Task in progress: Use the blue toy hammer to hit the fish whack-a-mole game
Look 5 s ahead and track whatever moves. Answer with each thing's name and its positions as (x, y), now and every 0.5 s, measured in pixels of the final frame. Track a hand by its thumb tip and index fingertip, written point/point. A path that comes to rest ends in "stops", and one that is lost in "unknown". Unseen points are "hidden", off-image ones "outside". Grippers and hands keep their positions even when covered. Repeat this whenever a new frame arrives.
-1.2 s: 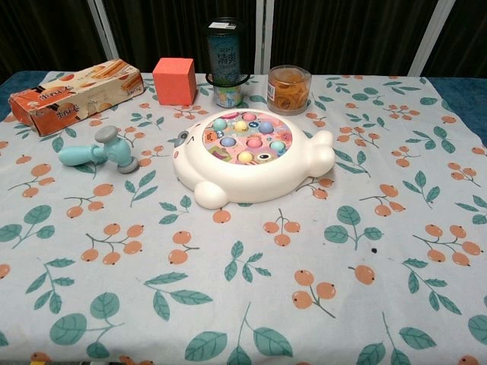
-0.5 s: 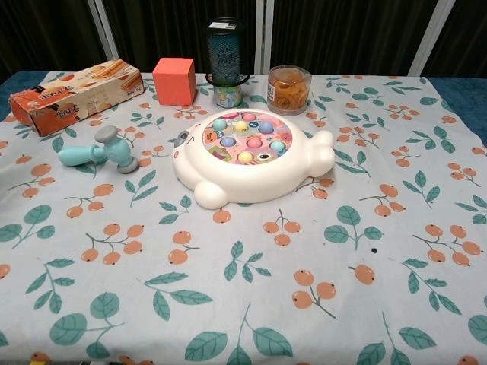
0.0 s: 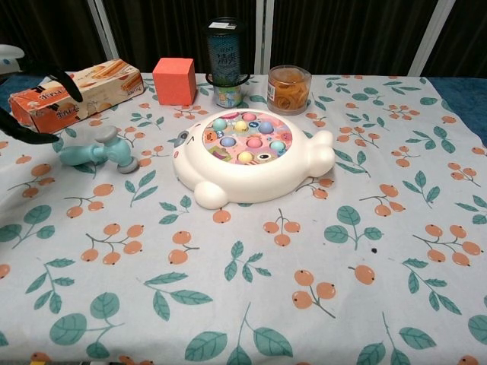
blue toy hammer: (101, 151) (101, 151) (101, 151) (101, 151) (101, 151) (101, 152) (101, 152) (101, 145) (118, 121) (152, 100) (190, 93)
five-fingered robot hand: (58, 138)/(81, 100) (90, 158)/(105, 128) (106, 159)/(112, 134) (107, 159)/(111, 135) (107, 161)/(114, 136) (106, 164)/(114, 137) (106, 161)/(112, 139) (106, 153)/(112, 132) (124, 130)/(131, 107) (159, 108)/(166, 85) (199, 100)/(206, 78)

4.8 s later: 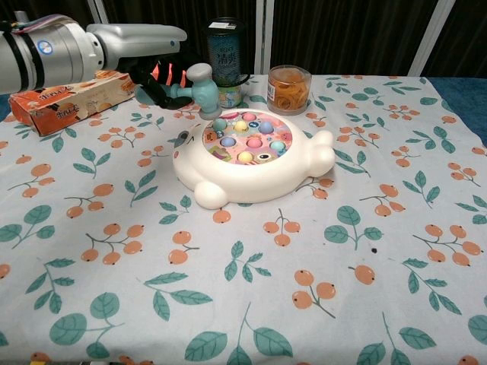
blue toy hammer: (183, 92) (201, 95) (201, 102) (196, 98) (188, 83) (119, 106) (110, 140) (94, 156) (90, 156) stops
five-fingered robot hand: (191, 100)/(198, 78) (210, 101)/(219, 79) (211, 109)/(219, 87) (207, 106)/(215, 83) (199, 90)/(203, 69) (123, 114)/(129, 90) (113, 150)/(119, 130) (106, 164)/(120, 138) (103, 165)/(121, 138) (94, 147)/(114, 103) outside

